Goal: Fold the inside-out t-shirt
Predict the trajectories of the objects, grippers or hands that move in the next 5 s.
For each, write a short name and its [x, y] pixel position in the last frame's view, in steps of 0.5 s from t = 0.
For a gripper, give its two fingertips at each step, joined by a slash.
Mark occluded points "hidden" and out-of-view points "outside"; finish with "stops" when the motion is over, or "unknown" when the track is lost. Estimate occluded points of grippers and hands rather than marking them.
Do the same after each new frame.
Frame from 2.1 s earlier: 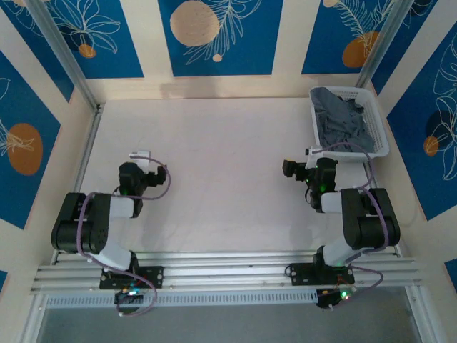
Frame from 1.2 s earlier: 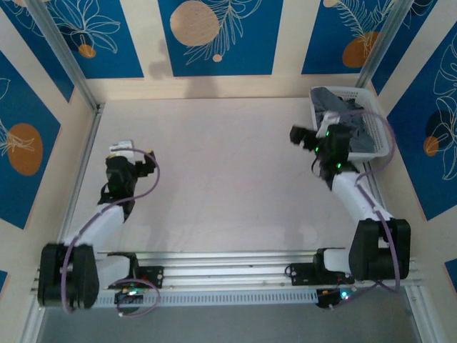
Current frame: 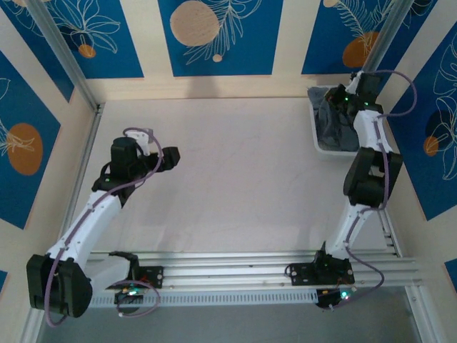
gray t-shirt: [337, 119] [290, 91] [224, 175] [214, 193] [214, 193] [212, 182] [210, 176] [212, 172] [218, 167] [221, 169] [222, 173]
robot's left gripper: [154, 153]/[177, 151] [155, 146]/[177, 143] [149, 147]/[173, 145] [170, 175]/[185, 173] [176, 200]/[190, 197] [170, 196]/[170, 196] [148, 176]/[156, 173] [149, 208]/[158, 202] [161, 197]/[161, 197] [94, 96]/[94, 96] [58, 81]/[58, 81]
robot's right gripper: [326, 94]/[327, 94] [293, 10]/[294, 10] [253, 87]/[261, 92] [227, 133]/[240, 134] [223, 156]/[225, 156] [270, 112]/[270, 112] [287, 136]/[287, 136] [280, 138]/[280, 138] [288, 132]/[288, 132] [361, 76]/[361, 76] [393, 55]/[394, 55]

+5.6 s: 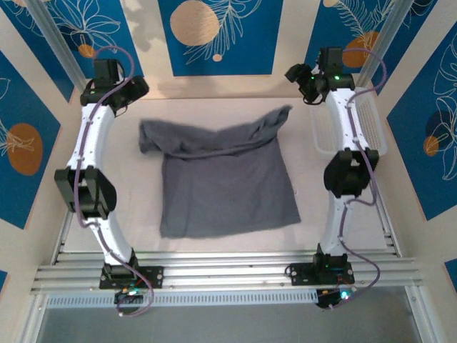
robot's left gripper: [123, 97]/[141, 86] [179, 118]/[200, 129] [227, 193]/[231, 220] [229, 195]/[233, 222] [233, 195]/[236, 222] [255, 198]/[264, 219] [209, 184]/[217, 191] [217, 188]/[232, 205] [229, 182]/[229, 182] [229, 170]/[229, 170] [237, 143]/[238, 143]
robot's right gripper: [290, 76]/[302, 89] [289, 132]/[307, 149] [283, 203]/[301, 222] [279, 215]/[288, 224] [278, 207]/[278, 208] [272, 183]/[272, 183] [279, 181]/[279, 181] [279, 181]/[279, 181] [272, 176]/[280, 181] [234, 202]/[234, 202] [228, 149]/[228, 148]

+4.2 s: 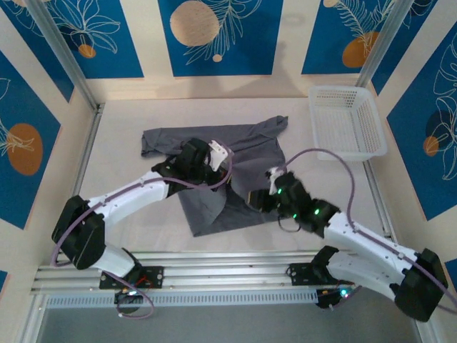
gray t-shirt: [225, 171] [225, 170] [225, 170] [231, 164] [236, 143] [230, 159] [226, 165] [217, 159] [233, 183] [238, 171] [241, 160]
robot's left gripper: [229, 175]/[229, 175] [232, 161]/[232, 161] [242, 136]/[242, 136] [250, 118]/[250, 118] [255, 122]/[255, 122] [256, 134]/[256, 134] [251, 135]/[251, 135] [178, 92]/[178, 92] [183, 159]/[183, 159] [180, 137]/[195, 140] [225, 166]/[231, 171]
robot's right gripper: [251, 195]/[257, 195] [222, 187]/[222, 187] [224, 149]/[225, 149] [214, 157]/[214, 156] [216, 145]/[216, 145] [215, 159]/[218, 159] [219, 173]/[238, 166] [224, 177]/[224, 177] [220, 139]/[220, 138] [223, 125]/[223, 125] [220, 115]/[220, 115]

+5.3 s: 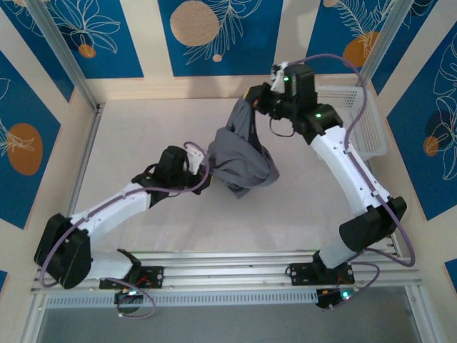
gray t-shirt: [242, 154] [228, 155] [230, 166] [242, 168] [240, 170] [230, 177] [216, 175] [216, 177] [216, 178] [217, 175] [218, 173]
robot's left gripper: [211, 177]/[211, 177] [150, 178]/[152, 177] [175, 135]/[191, 134] [225, 125]/[233, 133] [224, 124]/[224, 124] [210, 122]/[211, 122] [209, 119]/[209, 119] [192, 131]/[192, 131] [173, 137]/[189, 135] [191, 171]/[199, 169] [186, 140]/[202, 148]
robot's right gripper: [246, 95]/[246, 95] [268, 99]/[268, 99] [253, 78]/[254, 78] [238, 105]/[238, 105] [263, 114]/[263, 114] [238, 149]/[248, 148] [210, 148]/[228, 145] [211, 150]/[212, 150] [219, 144]/[219, 145] [223, 139]/[224, 139] [227, 135]/[227, 136]

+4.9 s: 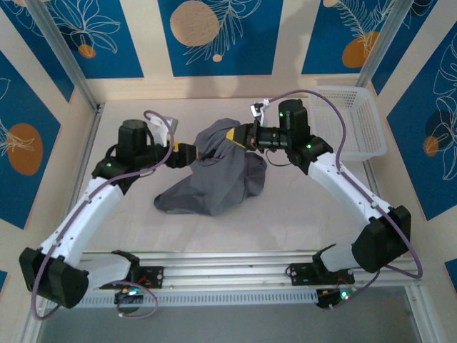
gray t-shirt: [218, 173] [218, 174] [218, 174] [218, 176] [217, 179] [219, 181] [222, 183] [221, 180] stops
robot's left gripper: [182, 146]/[198, 150] [210, 141]/[215, 144] [219, 132]/[219, 132] [218, 137]/[218, 137] [213, 138]/[213, 138] [192, 150]/[202, 150] [207, 149]/[214, 157] [224, 150]/[224, 150] [226, 139]/[226, 139] stops
robot's right gripper: [228, 136]/[228, 136] [220, 139]/[220, 139] [247, 150]/[251, 154] [224, 151]/[231, 146] [217, 143]/[218, 143] [225, 137]/[225, 137] [228, 135]/[228, 135] [241, 133]/[242, 134] [259, 143]/[265, 148] [244, 148]/[252, 153] [241, 139]/[248, 141]

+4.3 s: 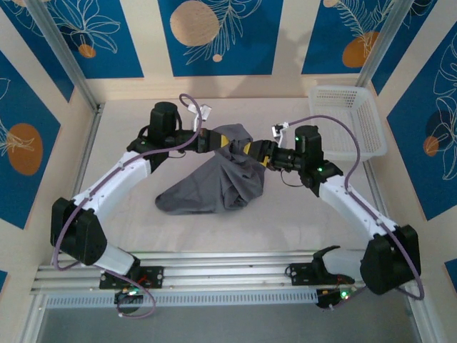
gray t-shirt: [219, 177] [220, 177] [221, 177] [221, 177] [222, 180] [222, 183] [222, 182] [222, 182] [220, 181] [209, 178] [205, 185]
robot's left gripper: [227, 140]/[227, 140] [227, 141]/[227, 141] [228, 142]/[228, 142] [215, 133]/[215, 133] [209, 134]/[217, 139] [229, 144]/[242, 154] [225, 127]/[233, 129] [222, 136]/[222, 136] [226, 141]/[226, 141] [148, 147]/[148, 147] [158, 139]/[174, 135]
robot's right gripper: [245, 149]/[252, 154] [241, 145]/[248, 148] [246, 133]/[248, 134] [251, 127]/[251, 127] [247, 134]/[247, 134] [239, 138]/[240, 138] [240, 141]/[241, 141] [246, 142]/[248, 143] [235, 149]/[241, 148] [233, 149]/[245, 147] [258, 148]/[269, 153]

